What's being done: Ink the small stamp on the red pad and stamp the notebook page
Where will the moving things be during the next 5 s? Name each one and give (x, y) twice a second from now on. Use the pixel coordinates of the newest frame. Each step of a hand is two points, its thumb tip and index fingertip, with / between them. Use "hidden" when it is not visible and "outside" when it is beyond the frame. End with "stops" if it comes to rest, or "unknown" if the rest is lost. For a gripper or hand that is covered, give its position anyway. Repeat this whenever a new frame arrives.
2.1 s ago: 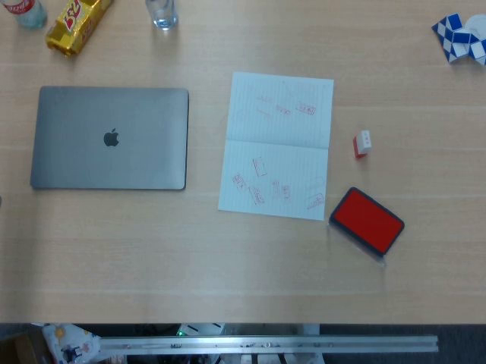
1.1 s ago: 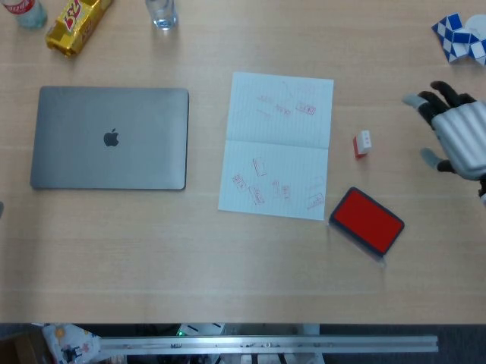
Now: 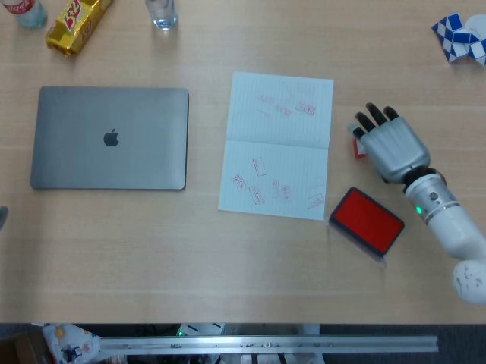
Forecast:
small red and white stamp: (362, 144) (362, 144) (359, 145) (354, 148) (352, 148) (353, 147) (353, 146) (353, 145) (353, 145) (350, 146) (363, 158)
right robot hand: (377, 167)/(350, 127) (390, 166)/(364, 124) (391, 172)/(366, 131) (379, 174)/(352, 136) (368, 165)/(348, 135) (358, 156)/(345, 129) (361, 152)/(349, 127) (359, 152)/(349, 130) (359, 151)/(352, 133) (358, 151)/(353, 140) (373, 160)/(368, 150)

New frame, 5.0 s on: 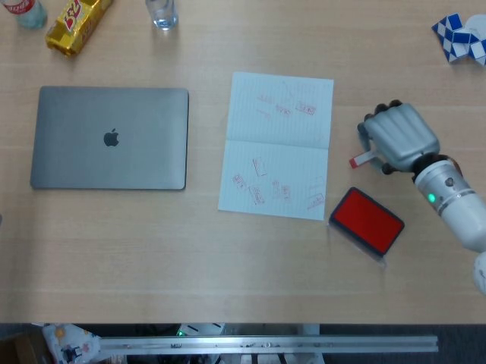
small red and white stamp: (363, 158) (362, 196) (360, 208) (359, 215) (359, 215) (357, 202) (337, 184) (305, 169) (289, 167) (284, 168) (283, 167)
right robot hand: (373, 160)/(368, 150) (371, 197)/(363, 188) (367, 211)/(360, 201) (365, 217)/(358, 208) (365, 216)/(358, 208) (365, 204)/(358, 195) (346, 187)/(339, 178) (313, 172)/(306, 163) (296, 169)/(289, 161) (291, 168)/(284, 160) (290, 167)/(283, 159)

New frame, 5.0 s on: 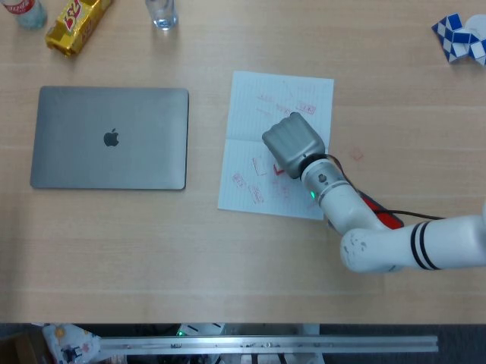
small red and white stamp: (283, 167) (283, 168) (288, 148) (282, 150) (278, 153) (278, 152) (278, 152) (278, 152) (277, 151) (278, 145) (289, 127)
right robot hand: (290, 167)/(283, 159) (290, 168)/(283, 160) (294, 151)/(288, 142) (287, 152)/(281, 143) (283, 155)/(277, 146) (283, 154)/(277, 146) (283, 154)/(277, 145) (283, 153)/(276, 145) (282, 153)/(276, 144) (284, 147)/(278, 138) (294, 129)/(289, 120)

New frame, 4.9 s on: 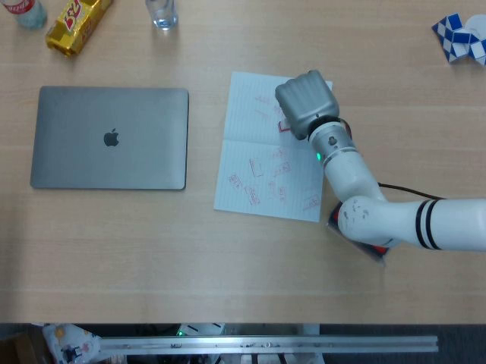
small red and white stamp: (289, 125) (289, 133) (289, 133) (289, 132) (289, 132) (295, 127) (317, 119) (361, 130) (364, 143) (360, 149) (357, 151)
right robot hand: (294, 128)/(289, 119) (293, 134)/(288, 126) (293, 135)/(289, 126) (293, 134)/(288, 126) (292, 133)/(288, 125) (299, 129)/(294, 120) (323, 123)/(317, 113) (365, 135)/(359, 124) (367, 146)/(362, 136) (363, 153)/(359, 142) (361, 154)/(357, 143)

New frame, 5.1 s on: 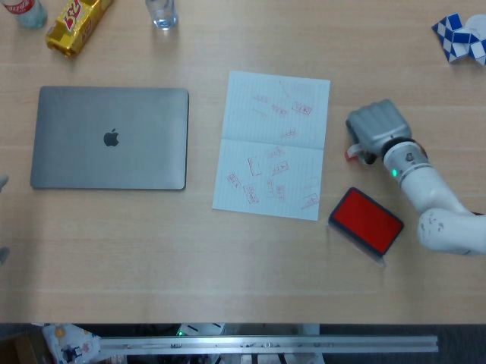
right robot hand: (361, 154)/(356, 143) (360, 155)/(355, 145) (360, 155)/(355, 145) (359, 155)/(354, 145) (358, 155)/(353, 144) (357, 155)/(351, 143) (357, 155)/(351, 142) (359, 155)/(349, 140) (364, 155)/(351, 136) (376, 151)/(362, 126) (427, 129)/(417, 99)
left robot hand: (6, 250)/(6, 178) (6, 250)/(6, 178) (6, 250)/(6, 178) (6, 250)/(6, 178) (6, 249)/(6, 178) (5, 250)/(5, 178) (6, 250)/(6, 179) (7, 251)/(7, 179) (7, 250)/(7, 178) (6, 248)/(6, 176) (2, 227)/(1, 156)

